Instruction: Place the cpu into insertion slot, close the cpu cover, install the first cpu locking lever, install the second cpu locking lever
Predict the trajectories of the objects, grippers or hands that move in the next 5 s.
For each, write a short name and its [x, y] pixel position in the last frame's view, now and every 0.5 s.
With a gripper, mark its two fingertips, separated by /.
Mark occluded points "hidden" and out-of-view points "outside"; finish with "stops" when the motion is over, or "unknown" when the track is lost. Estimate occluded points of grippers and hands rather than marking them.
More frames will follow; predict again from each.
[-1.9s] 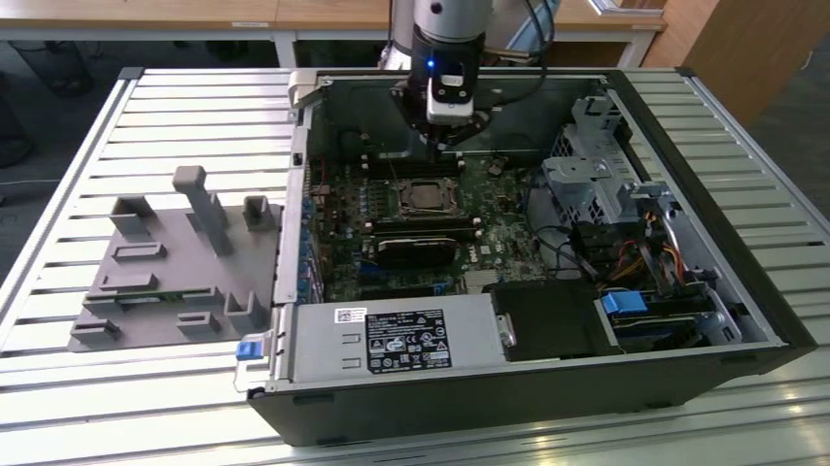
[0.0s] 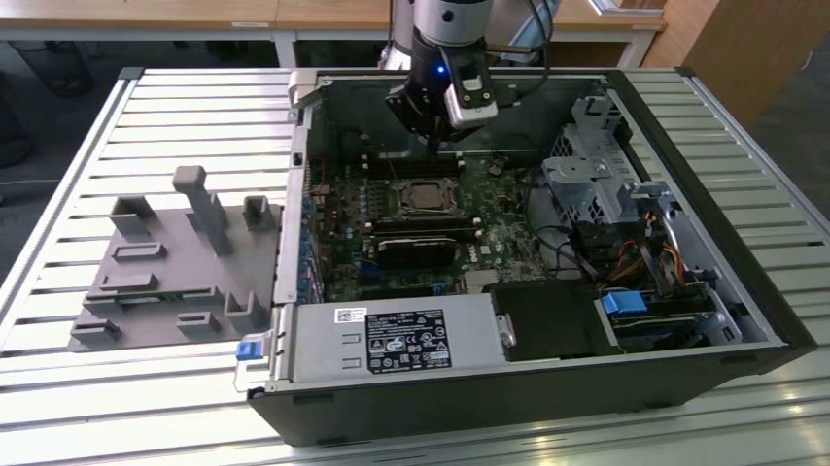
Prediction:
gripper: [432, 166]/[431, 166] [431, 164]/[431, 164] [431, 165]/[431, 165] [431, 165]/[431, 165] [430, 166]/[429, 166] [423, 166]/[422, 166] [419, 166]/[419, 166] [412, 167]/[412, 167] [405, 167]/[405, 167] [400, 167]/[399, 167] [394, 167]/[394, 167]

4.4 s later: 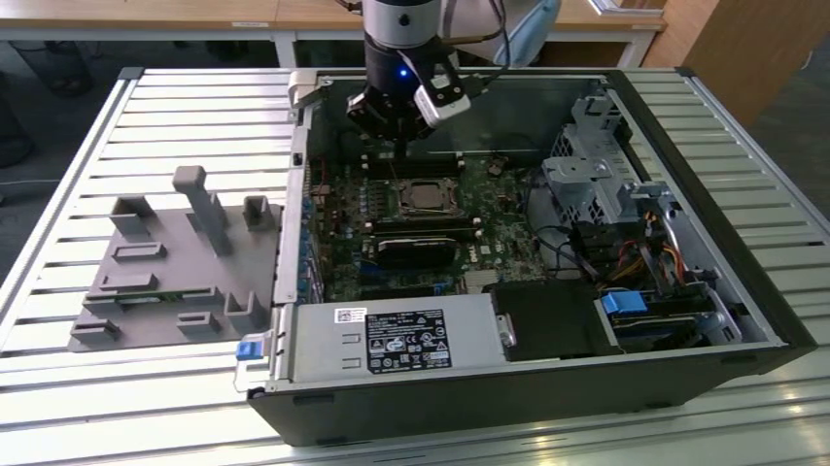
gripper: [401, 167]/[400, 167] [395, 167]/[395, 167] [389, 168]/[388, 168] [382, 168]/[381, 168] [378, 167]/[378, 168] [377, 165]/[377, 166] [377, 164]/[376, 164] [376, 162]/[376, 162] [377, 161]/[376, 161] [379, 160]/[379, 160] [384, 159]/[384, 159]

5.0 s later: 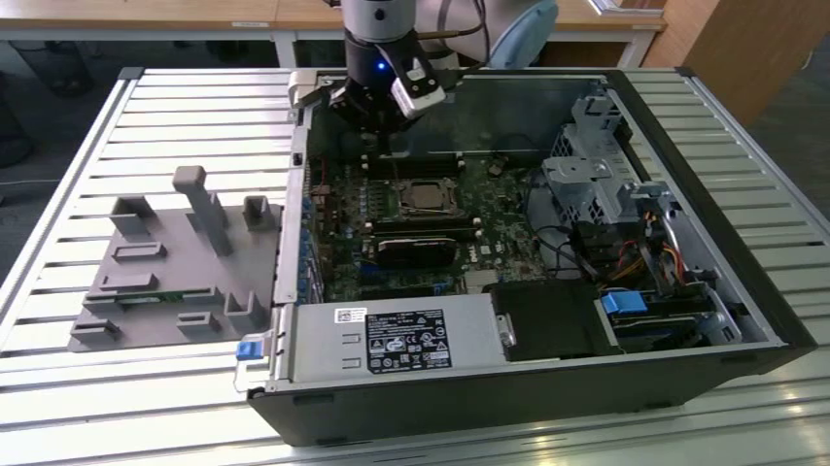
metal cpu locking lever: [394, 168] [398, 166] [404, 166] [412, 167] stops
gripper: [384, 159]/[384, 159] [392, 159]/[391, 159] [400, 158]/[399, 158] [412, 158]/[412, 158] [414, 157]/[414, 157] [414, 159]/[414, 159] [415, 161]/[415, 161] [416, 162]/[416, 162] [419, 163]/[419, 163] [422, 164]/[422, 164] [426, 166]/[425, 166]

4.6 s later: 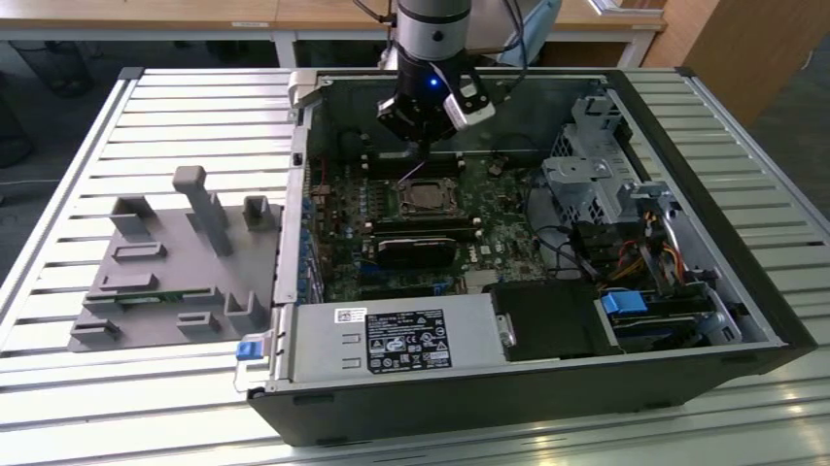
gripper: [423, 165]/[422, 165] [426, 167]/[426, 167] [429, 169]/[429, 169] [431, 171]/[430, 171] [432, 172]/[432, 172] [433, 174]/[433, 174] [434, 176]/[434, 176] [435, 178]/[434, 178] stops

